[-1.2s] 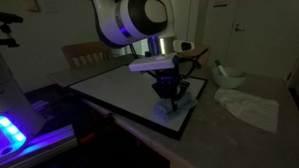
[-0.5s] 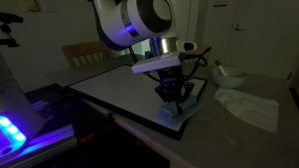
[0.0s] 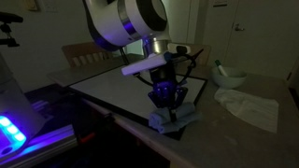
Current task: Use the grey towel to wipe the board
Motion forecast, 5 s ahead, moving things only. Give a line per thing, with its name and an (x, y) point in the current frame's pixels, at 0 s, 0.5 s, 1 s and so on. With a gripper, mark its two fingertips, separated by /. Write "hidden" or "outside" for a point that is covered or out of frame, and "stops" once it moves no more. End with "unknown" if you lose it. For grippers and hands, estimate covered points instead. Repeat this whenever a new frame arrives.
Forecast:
grey towel: (173, 118) (154, 109) (147, 107) (141, 102) (128, 98) (120, 95) (119, 94) (113, 89) (105, 85) (100, 83) (99, 83)
gripper: (173, 120)/(170, 120) (154, 112)/(152, 112) (145, 109)/(143, 109) (142, 105)/(140, 105) (128, 100)/(126, 100) (119, 97)/(118, 97) (119, 97)/(117, 97) (113, 90)/(112, 90) (105, 87)/(103, 87) (100, 85)/(99, 85) (100, 85)/(98, 85)

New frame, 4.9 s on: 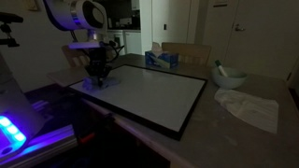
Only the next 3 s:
grey towel: (100, 83) (95, 84) (92, 82) (88, 81) stops
gripper: (100, 85)/(99, 85) (96, 85)/(94, 85) (90, 87)/(88, 87) (86, 84)/(85, 84) (88, 81)/(86, 80) (88, 80)/(85, 80) (94, 76)/(83, 77)

